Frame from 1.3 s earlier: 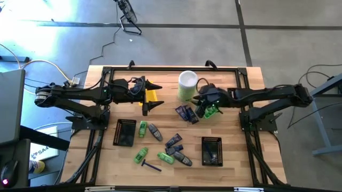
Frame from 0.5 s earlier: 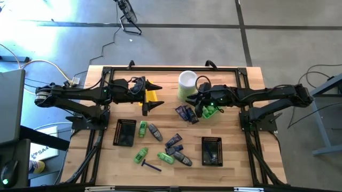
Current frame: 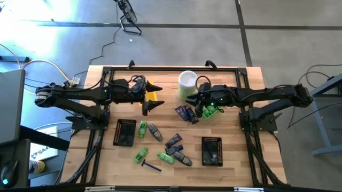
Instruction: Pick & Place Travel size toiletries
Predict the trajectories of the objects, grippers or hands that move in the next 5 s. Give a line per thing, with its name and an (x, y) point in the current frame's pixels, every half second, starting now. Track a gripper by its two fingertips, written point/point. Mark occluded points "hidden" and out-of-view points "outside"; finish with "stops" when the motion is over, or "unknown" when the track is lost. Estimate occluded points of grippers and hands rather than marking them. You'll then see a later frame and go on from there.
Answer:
robot's left gripper: (163, 89)/(165, 102) (163, 89)/(165, 102) (163, 91)/(165, 102) (159, 89)/(164, 96) (157, 98)/(163, 103) (156, 102)/(163, 105) (165, 110)/(174, 112) (158, 122)/(170, 120) (155, 132)/(167, 128) (148, 134)/(161, 130) (149, 132)/(161, 127)
robot's right gripper: (185, 100)/(187, 97) (185, 101)/(186, 98) (183, 98)/(184, 95) (190, 100)/(190, 96) (192, 93)/(193, 90) (193, 91)/(193, 87) (194, 92)/(194, 88) (194, 95)/(194, 91) (194, 99)/(194, 95) stops

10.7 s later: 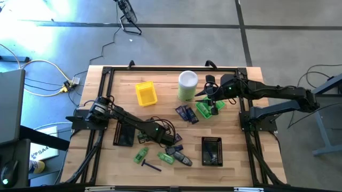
robot's left gripper: (152, 134)/(159, 132) (153, 131)/(160, 129) (153, 115)/(160, 115) (148, 94)/(155, 96) (138, 92)/(145, 94) (140, 90)/(146, 92) (141, 89)/(147, 91) (141, 89)/(148, 92) (141, 89)/(148, 92) (148, 84)/(150, 85) (158, 71)/(159, 72)
robot's right gripper: (195, 100)/(194, 96) (195, 101)/(195, 96) (194, 99)/(193, 94) (195, 90)/(195, 86) (196, 86)/(196, 82) (197, 82)/(198, 79) stops

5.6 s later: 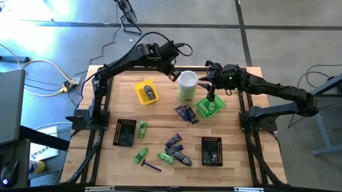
robot's left gripper: (170, 69)/(171, 70) (169, 74)/(170, 75) (174, 77)/(175, 79) (177, 84)/(178, 86) (170, 86)/(171, 88) (155, 89)/(156, 90) (152, 90)/(153, 91) (153, 90)/(154, 91) (154, 92)/(155, 93) stops

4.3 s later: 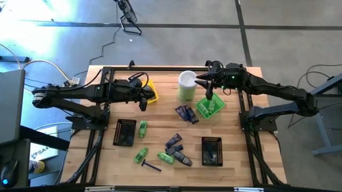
robot's left gripper: (155, 93)/(155, 94) (154, 93)/(155, 94) (154, 94)/(155, 95) (152, 92)/(156, 98) (158, 102)/(159, 107) (156, 117)/(156, 122) (154, 128)/(155, 134) (161, 140)/(162, 147) (157, 146)/(160, 155) (152, 154)/(153, 164) (147, 157)/(147, 167)
robot's right gripper: (194, 81)/(196, 77) (195, 80)/(196, 77) (195, 79)/(196, 76) (195, 79)/(196, 76) (195, 79)/(196, 76) (195, 80)/(196, 76) (195, 80)/(196, 76) (195, 79)/(196, 76) (196, 88)/(197, 85) stops

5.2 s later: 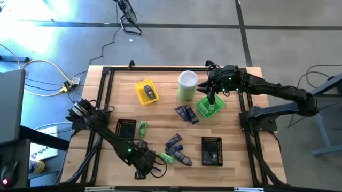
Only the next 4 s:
blue razor: (151, 166) hidden hidden hidden (152, 159) (161, 131) (170, 103) (175, 87) (177, 90)
robot's left gripper: (148, 158)/(148, 168) (150, 160)/(149, 170) (149, 161)/(149, 165) (149, 165)/(149, 166) (148, 161)/(148, 162) (159, 127)/(159, 128) (171, 98)/(171, 99) (175, 91)/(176, 93) (177, 94)/(177, 95)
robot's right gripper: (196, 89)/(197, 86) (196, 88)/(198, 85) (196, 88)/(198, 85) (196, 88)/(198, 86) (196, 89)/(198, 86) (196, 89)/(197, 86) (194, 89)/(195, 86) (193, 87)/(192, 84) (181, 95)/(180, 87)

